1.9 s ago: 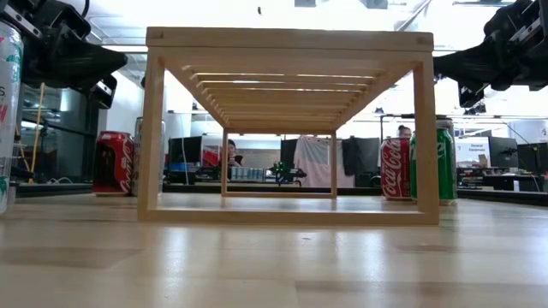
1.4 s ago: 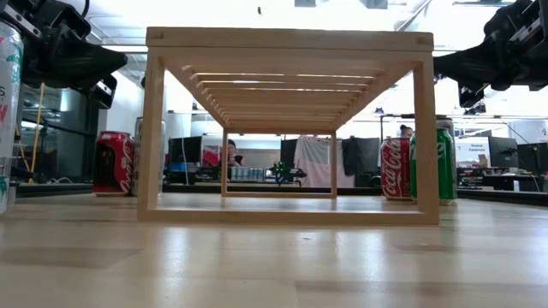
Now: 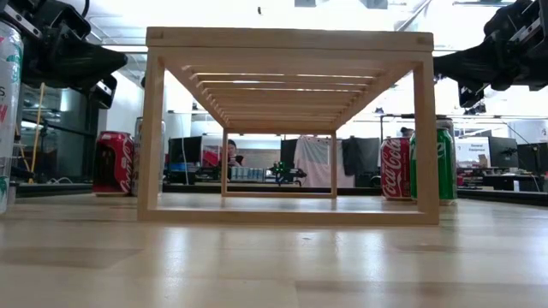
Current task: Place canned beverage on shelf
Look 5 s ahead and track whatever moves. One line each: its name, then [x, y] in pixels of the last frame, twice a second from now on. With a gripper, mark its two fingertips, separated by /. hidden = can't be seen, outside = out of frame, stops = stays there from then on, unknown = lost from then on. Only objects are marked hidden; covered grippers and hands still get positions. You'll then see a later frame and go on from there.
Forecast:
robot's left gripper: [130, 63]/[129, 62] [130, 63]/[129, 62] [130, 63]/[129, 62] [130, 63]/[129, 62] [130, 62]/[129, 62] [130, 63]/[129, 62] [131, 63]/[130, 63] [132, 64]/[131, 64] [134, 10]/[133, 9] [153, 3]/outside [176, 28]/[180, 28]

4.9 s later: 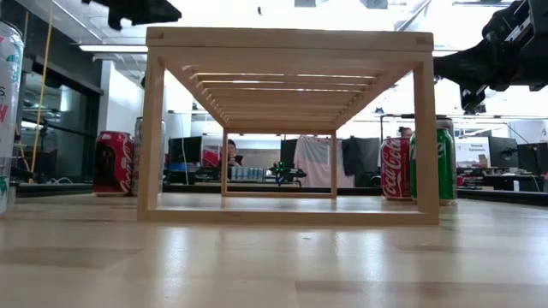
red and black Coke Zero can: [114, 163] [114, 163] [114, 163] [114, 163] [114, 163] [115, 163] [119, 164] [126, 164] [127, 162] [121, 153] [122, 134]
robot's left gripper: [178, 20]/[181, 18] [162, 72]/[178, 73] [145, 109]/[169, 108] [130, 108]/[152, 108] [98, 116]/[121, 119] [109, 131]/[131, 134] [114, 137]/[137, 141] [116, 141]/[139, 146] [118, 141]/[139, 145] [111, 137]/[129, 139] [114, 112]/[129, 108]

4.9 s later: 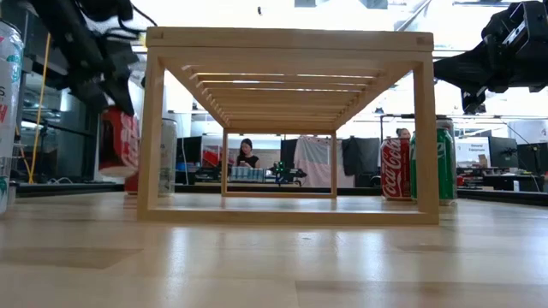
red and black Coke Zero can: [119, 141] [132, 107] [186, 40] hidden hidden hidden hidden hidden hidden hidden hidden
robot's left gripper: [113, 117]/[129, 113] [129, 87]/[140, 76] [179, 29]/[189, 17] [223, 40]/[235, 37] [230, 71]/[241, 70] [233, 73]/[245, 71] [230, 57]/[242, 51] [230, 68]/[241, 64] [231, 68]/[243, 63] [232, 64]/[245, 59] [226, 23]/[239, 13]

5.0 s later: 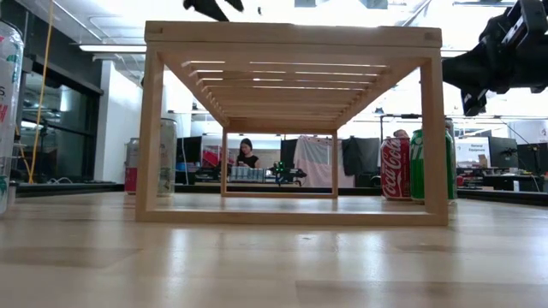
robot's left gripper: [226, 23]/[239, 13] outside outside outside outside outside outside outside outside outside outside
robot's right gripper: [427, 69]/[427, 69] outside outside [385, 37]/[398, 39] [384, 94]/[401, 93] [387, 129]/[401, 125] [384, 129]/[399, 126] [389, 128]/[402, 124] [402, 126]/[418, 126] [390, 116]/[408, 120] [378, 112]/[395, 117]

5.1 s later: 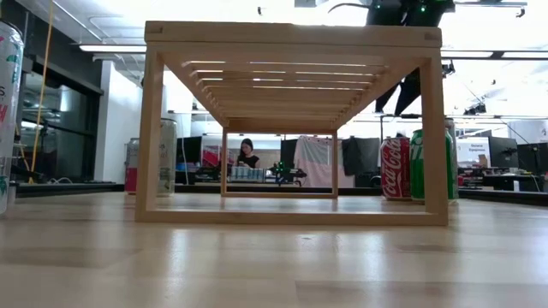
robot's right gripper: [377, 112]/[394, 116] [377, 112]/[393, 116] [379, 113]/[396, 116] [384, 117]/[403, 120] [387, 146]/[402, 143] [387, 147]/[403, 146] [391, 148]/[410, 147] [390, 148]/[412, 147] [388, 148]/[411, 148] [389, 155]/[412, 154] [381, 162]/[403, 161]

